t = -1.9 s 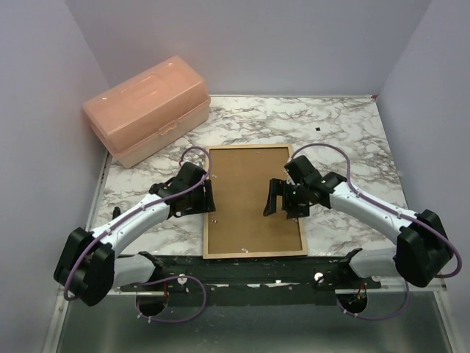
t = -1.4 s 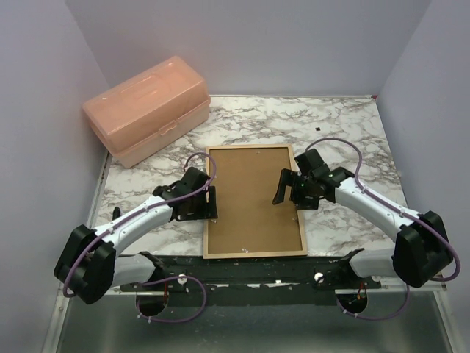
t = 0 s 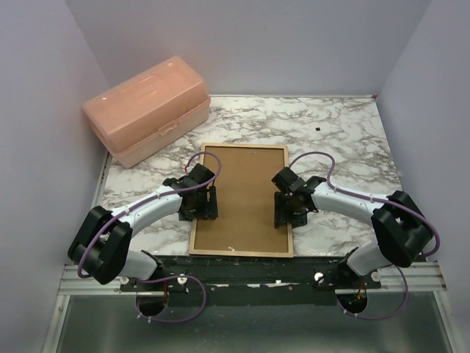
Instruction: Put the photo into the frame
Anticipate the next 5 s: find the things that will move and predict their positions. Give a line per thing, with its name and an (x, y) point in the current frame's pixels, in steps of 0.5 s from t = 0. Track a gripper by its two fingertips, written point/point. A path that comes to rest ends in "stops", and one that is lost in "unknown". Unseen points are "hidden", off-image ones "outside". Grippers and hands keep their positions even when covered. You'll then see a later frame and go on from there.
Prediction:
robot's left gripper: (194, 219)/(215, 217) (194, 219)/(214, 217) (193, 220)/(213, 218) (194, 219)/(211, 217) (190, 214)/(208, 210) (195, 214)/(203, 213) (196, 214)/(199, 214) (194, 223)/(205, 223) (194, 224)/(202, 224) (194, 224)/(203, 223) (193, 216)/(203, 215)
robot's right gripper: (277, 225)/(292, 226) (281, 221)/(292, 222) (290, 217)/(290, 217) (276, 210)/(287, 210) (273, 214)/(284, 215) stops

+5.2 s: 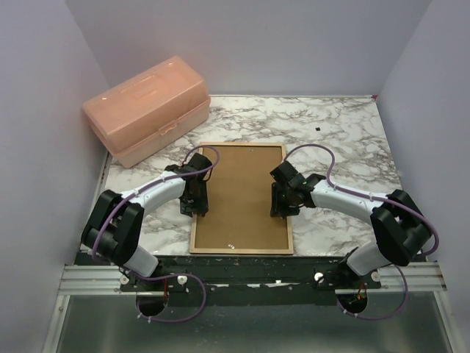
robot's left gripper: (192, 214)/(203, 213) (194, 206)/(201, 205) (194, 207)/(207, 205) (195, 210)/(206, 208) (194, 212)/(205, 211) (195, 212)/(199, 211) (191, 211)/(200, 210) (186, 211)/(203, 209) (186, 213)/(203, 210) (186, 213)/(203, 211) (199, 216)/(215, 214)
robot's right gripper: (271, 214)/(281, 215) (271, 215)/(281, 215) (271, 215)/(281, 215) (271, 215)/(281, 216) (271, 215)/(281, 216) (271, 215)/(281, 216) (268, 206)/(284, 209) (271, 164)/(292, 170) (274, 170)/(293, 173) (284, 168)/(284, 168) (291, 176)/(291, 176)

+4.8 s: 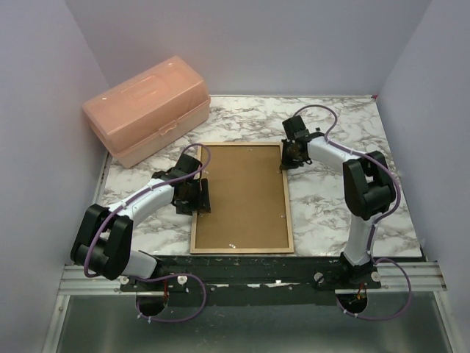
wooden picture frame: (242, 198) (248, 205) (254, 213) (256, 215) (255, 215) (255, 215) (255, 215) (254, 216) (254, 216) (254, 215) (261, 212)
robot's left gripper: (193, 213)/(210, 210) (208, 228)/(224, 227) (206, 206)/(228, 202) (209, 189)/(228, 185) (206, 184)/(224, 181) (213, 184)/(215, 183) (205, 188)/(220, 185) (209, 186)/(226, 183) (211, 186)/(216, 186) (212, 186)/(213, 186) (206, 200)/(221, 197)
robot's right gripper: (285, 168)/(285, 168) (303, 186)/(304, 186) (302, 186)/(303, 186) (301, 185)/(303, 185) (300, 185)/(302, 185) (300, 186)/(302, 186) (300, 186)/(301, 186) (300, 186)/(301, 186) (299, 187)/(300, 187) (299, 187)/(300, 187) (287, 172)/(288, 172)

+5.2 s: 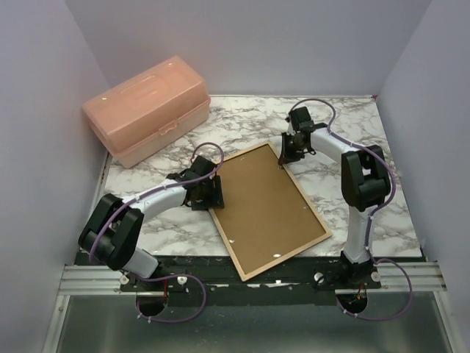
wooden picture frame: (266, 210) (274, 206) (274, 206) (272, 205) (261, 199) (251, 193) (246, 190) (249, 192) (252, 194) (254, 196) (254, 197)
robot's left gripper: (210, 209)/(225, 206) (213, 230)/(232, 225) (206, 207)/(227, 203) (208, 199)/(230, 195) (204, 198)/(226, 193) (190, 190)/(212, 185) (174, 194)/(194, 184) (174, 192)/(194, 184) (182, 199)/(202, 195) (191, 229)/(213, 227) (189, 222)/(211, 216)
robot's right gripper: (279, 163)/(282, 163) (274, 148)/(296, 153) (300, 178)/(321, 190) (310, 216)/(331, 232) (310, 223)/(313, 225) (305, 203)/(306, 203) (300, 189)/(320, 193) (290, 198)/(311, 205) (286, 192)/(306, 200) (292, 190)/(313, 197) (297, 200)/(317, 208)

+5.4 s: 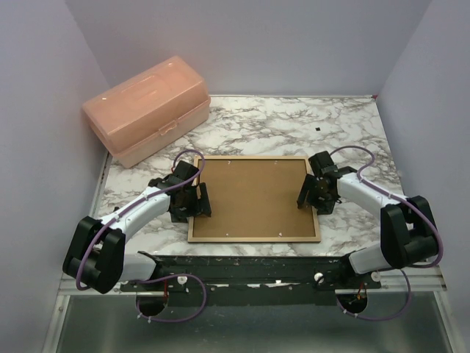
robot's left gripper: (188, 220)/(210, 214) (189, 219)/(210, 214) (186, 216)/(207, 210) (186, 190)/(205, 182) (192, 184)/(206, 179) (197, 195)/(211, 191) (193, 198)/(213, 192) (199, 193)/(204, 192) (199, 193)/(203, 191) (197, 189)/(210, 185) (198, 192)/(210, 189)
robot's right gripper: (301, 205)/(318, 212) (312, 204)/(315, 205) (312, 204)/(314, 204) (301, 195)/(319, 201) stops

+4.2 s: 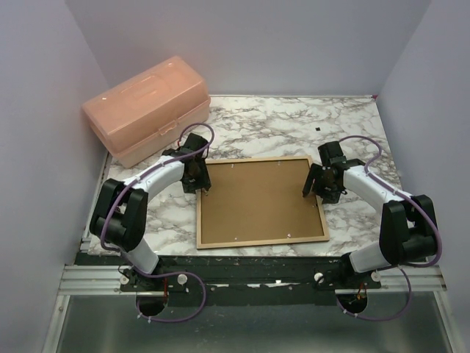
robot's left gripper: (196, 191)/(207, 188) (197, 192)/(211, 188) (197, 192)/(211, 189) (197, 193)/(213, 189) (193, 198)/(210, 195) (194, 198)/(209, 194) (193, 191)/(209, 186) (196, 191)/(201, 189) (194, 197)/(208, 193) (193, 216)/(210, 212) (188, 219)/(209, 214)
robot's right gripper: (304, 195)/(322, 202) (304, 195)/(321, 202) (304, 195)/(321, 202) (304, 195)/(321, 202) (304, 195)/(321, 202) (303, 195)/(321, 202) (300, 195)/(317, 202) (300, 195)/(317, 202) (298, 195)/(315, 202) (287, 167)/(305, 173) (291, 187)/(311, 194)

